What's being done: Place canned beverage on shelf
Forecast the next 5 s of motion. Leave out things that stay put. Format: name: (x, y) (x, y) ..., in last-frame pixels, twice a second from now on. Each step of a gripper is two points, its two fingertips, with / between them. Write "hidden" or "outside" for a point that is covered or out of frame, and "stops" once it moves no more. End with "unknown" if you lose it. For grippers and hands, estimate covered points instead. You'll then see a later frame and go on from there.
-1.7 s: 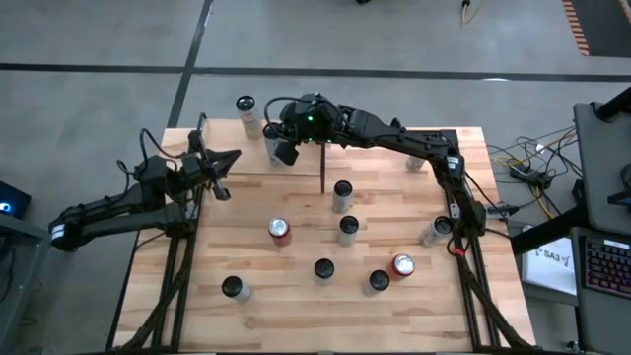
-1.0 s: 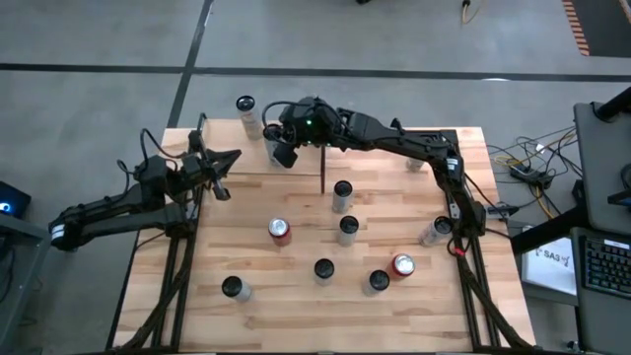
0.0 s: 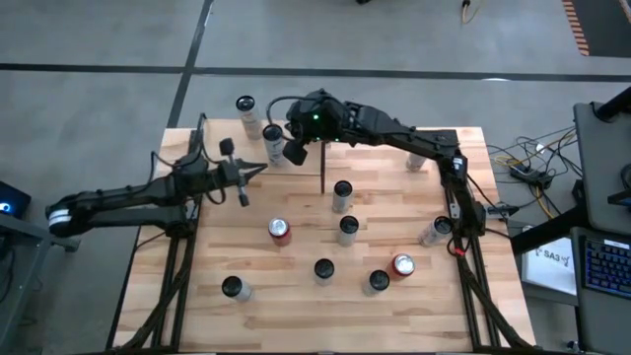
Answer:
tall silver can with black lid: (275, 145) (275, 145) (275, 143) (275, 143) (275, 142) (275, 140) (276, 136) (276, 131) (277, 126) (278, 122) (279, 118)
robot's left gripper: (268, 165)/(268, 165) (271, 156)/(271, 156) (268, 148)/(268, 148) (260, 145)/(260, 145) (244, 149)/(244, 149) (233, 150)/(233, 150) stops
robot's right gripper: (287, 127)/(287, 127) (286, 127)/(286, 127) (286, 132)/(286, 132) (291, 142)/(291, 142) (272, 152)/(272, 152) (270, 145)/(270, 145) (273, 137)/(273, 137) (278, 140)/(278, 140) (277, 132)/(277, 132) (278, 125)/(278, 125) (279, 120)/(279, 120)

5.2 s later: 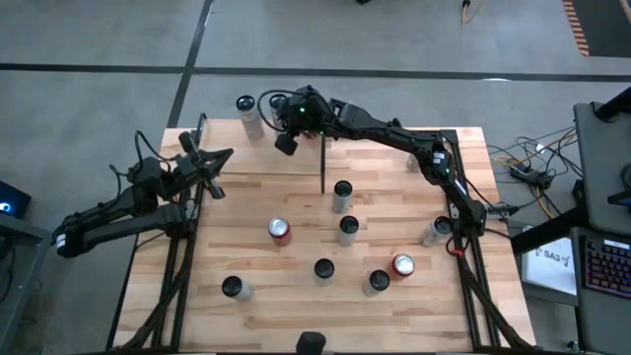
tall silver can with black lid: (376, 283) (376, 283) (376, 283) (376, 283) (376, 283) (376, 283) (376, 283) hidden hidden hidden (332, 210)
robot's left gripper: (233, 150)/(233, 150) (235, 150)/(235, 150) (237, 150)/(237, 150) (237, 162)/(237, 162) (235, 163)/(235, 163) (235, 163)/(235, 163) (235, 163)/(235, 163) (235, 163)/(235, 163) (235, 163)/(235, 163) (239, 174)/(239, 174) (262, 184)/(262, 184)
robot's right gripper: (280, 119)/(280, 119) (285, 132)/(285, 132) (323, 196)/(323, 196) (356, 261)/(356, 261) (379, 269)/(379, 269) (393, 257)/(393, 257) (375, 277)/(386, 269) (370, 288)/(391, 273) (372, 291)/(385, 281) (369, 270)/(382, 258) (351, 227)/(359, 211)

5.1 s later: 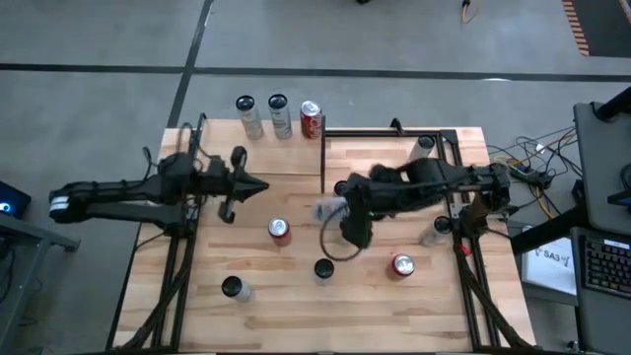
tall silver can with black lid: (332, 210) (314, 181) (309, 181) (306, 178) (305, 175) (287, 166) (251, 152) (232, 147) (224, 148) (219, 149) (217, 151)
robot's left gripper: (270, 184)/(270, 184) (283, 188)/(283, 192) (299, 171)/(300, 196) (308, 169)/(311, 193) (307, 166)/(310, 184) (288, 160)/(295, 175) (241, 143)/(254, 152) (228, 145)/(242, 153) (219, 145)/(233, 150) (216, 147)/(232, 151) (214, 147)/(232, 151)
robot's right gripper: (345, 216)/(352, 200) (324, 191)/(329, 174) (321, 191)/(327, 174) (314, 187)/(321, 171) (313, 185)/(319, 169) (311, 182)/(321, 157) (311, 178)/(320, 154) stops

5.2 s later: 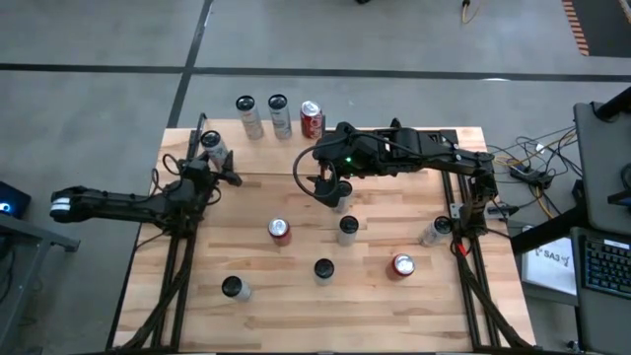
robot's left gripper: (214, 146)/(232, 150) (209, 141)/(228, 144) (205, 135)/(224, 138) (201, 130)/(221, 133) (193, 117)/(213, 120) (225, 151)/(235, 163) (208, 159)/(209, 159) (207, 155)/(207, 155) (208, 153)/(208, 153) (208, 148)/(208, 148) (214, 152)/(214, 152)

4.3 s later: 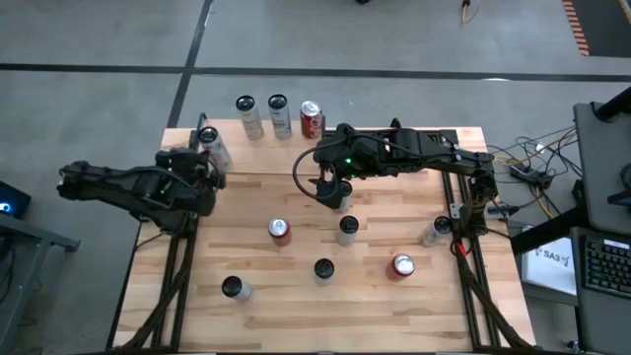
robot's left gripper: (208, 150)/(208, 150) (207, 145)/(207, 145) (237, 168)/(238, 168) (225, 157)/(225, 157) (214, 143)/(214, 143) (218, 134)/(218, 134) (209, 121)/(209, 121) (211, 125)/(211, 125) (211, 122)/(211, 122) (217, 144)/(217, 144) (213, 145)/(213, 145)

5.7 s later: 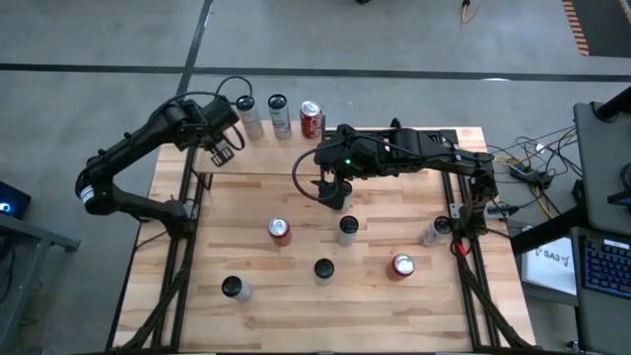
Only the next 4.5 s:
tall silver can with black lid: (216, 136) (217, 129) (216, 126) (215, 125) stops
robot's left gripper: (211, 134)/(211, 134) (216, 127)/(216, 127) (206, 129)/(206, 129) (201, 123)/(201, 123) (203, 126)/(203, 126) (220, 145)/(220, 145) (228, 138)/(228, 138) (223, 130)/(223, 130) (220, 133)/(220, 133) (234, 142)/(234, 142)

